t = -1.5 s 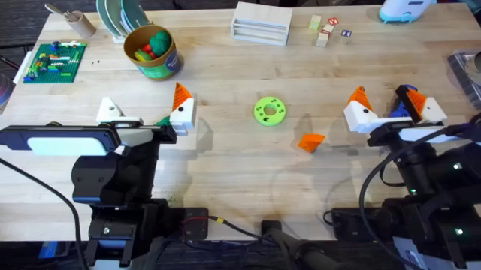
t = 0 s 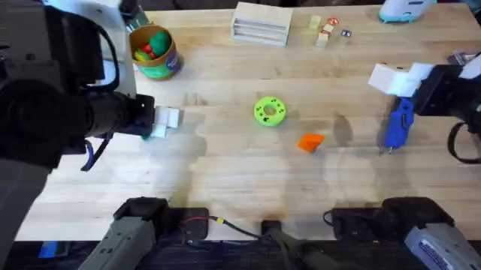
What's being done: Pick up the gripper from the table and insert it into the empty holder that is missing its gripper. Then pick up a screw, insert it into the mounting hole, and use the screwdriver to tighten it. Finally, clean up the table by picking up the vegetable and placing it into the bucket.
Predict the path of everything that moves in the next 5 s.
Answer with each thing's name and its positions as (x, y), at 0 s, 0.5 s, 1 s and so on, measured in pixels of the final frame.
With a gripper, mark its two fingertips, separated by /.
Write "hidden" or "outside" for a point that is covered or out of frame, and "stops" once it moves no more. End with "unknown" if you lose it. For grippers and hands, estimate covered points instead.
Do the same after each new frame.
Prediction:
robot's left gripper: (123, 106)/(168, 111) (154, 120)/(154, 120) (113, 107)/(152, 117) (83, 57)/(158, 82) (113, 47)/(184, 85) (138, 37)/(198, 78) (159, 65)/(209, 93) (179, 79)/(219, 103) (183, 85)/(221, 107) stops

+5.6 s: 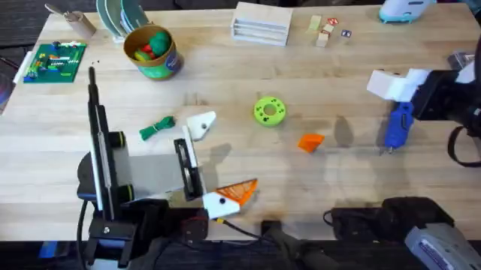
orange gripper finger: (310, 143) (310, 143) (310, 143) (310, 143) (310, 143) (308, 125) (289, 103) (254, 110) (228, 122) (213, 121) (215, 120)
robot's left gripper: (243, 128)/(257, 176) (253, 151)/(257, 204) (253, 151)/(257, 205) (251, 146)/(257, 198) (245, 133)/(258, 181) (244, 131)/(258, 179) (244, 131)/(258, 179) (244, 130)/(258, 177) (240, 125)/(257, 168) (233, 118)/(254, 157) (236, 122)/(255, 162)
robot's right gripper: (375, 74)/(421, 76) (328, 126)/(362, 105) (312, 153)/(338, 128) (305, 148)/(327, 127) (309, 141)/(321, 129) (315, 133)/(315, 133) (305, 77)/(305, 77) (269, 112)/(269, 112) (242, 119)/(242, 119) (227, 124)/(227, 124) (230, 117)/(230, 117)

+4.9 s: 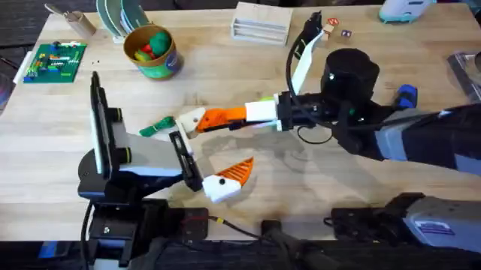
orange gripper finger: (214, 120) (216, 122) (210, 122) (214, 127) (218, 130) stops
robot's left gripper: (234, 120)/(254, 158) (239, 126)/(256, 167) (235, 122)/(254, 161) (235, 121)/(254, 160) (245, 133)/(258, 178) stops
robot's right gripper: (228, 119)/(228, 119) (230, 117)/(230, 117) (216, 117)/(216, 117) (213, 116)/(217, 116) (211, 111)/(224, 111) (247, 92)/(262, 91) (261, 124)/(286, 108) (262, 131)/(287, 114) (251, 130)/(273, 109) (257, 122)/(268, 111) (260, 119)/(270, 109)

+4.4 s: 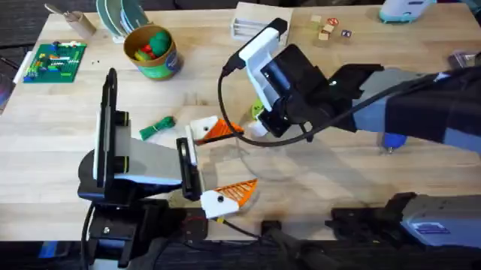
robot's right gripper: (256, 123)/(268, 111) (259, 120)/(268, 110) (259, 119)/(269, 108) (255, 122)/(262, 113) (257, 121)/(261, 115) (260, 115)/(260, 115) (266, 102)/(266, 102) (263, 82)/(263, 82) (217, 104)/(217, 104) (208, 116)/(208, 116) (205, 117)/(205, 117)

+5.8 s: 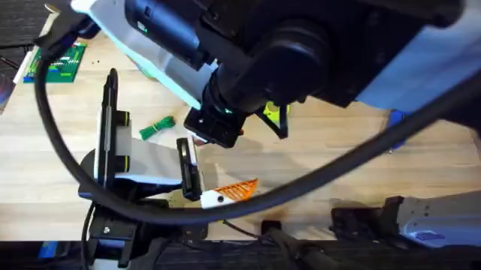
orange gripper finger: (220, 130) hidden (220, 130) (223, 141) (226, 148) stops
small black screw: hidden hidden (206, 128) (208, 139) (209, 146) stops
blue electric screwdriver: (401, 118) (401, 118) (401, 118) (401, 118) (401, 118) (401, 118) (401, 118) (401, 118) (398, 117) (414, 91) (433, 61)
robot's left gripper: (245, 134)/(258, 179) (245, 134)/(258, 179) (245, 134)/(258, 179) (246, 139)/(256, 173) (251, 154)/(251, 154) stops
robot's right gripper: (203, 122)/(203, 122) (199, 131)/(208, 115) (197, 126)/(224, 85) (295, 42)/(340, 18) (436, 17)/outside (424, 74)/(474, 88) (392, 93)/(425, 107) (385, 97)/(414, 110) (396, 102)/(405, 106) (403, 101)/(403, 101) (427, 59)/(427, 59)

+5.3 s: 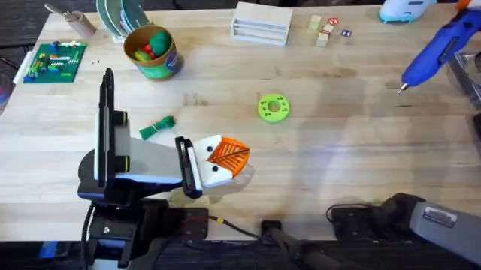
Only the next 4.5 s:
blue electric screwdriver: (445, 43) (385, 51) (326, 58) (236, 60) (209, 67) (201, 78) (204, 77) (202, 79) (229, 48) (249, 52)
robot's right gripper: (470, 12)/(470, 12) outside (344, 8)/(344, 8) (223, 41)/(223, 41) (195, 52)/(195, 52) (188, 62)/(188, 62) (191, 56)/(191, 56) (191, 67)/(191, 67) (203, 22)/(203, 22) (264, 38)/(264, 38)

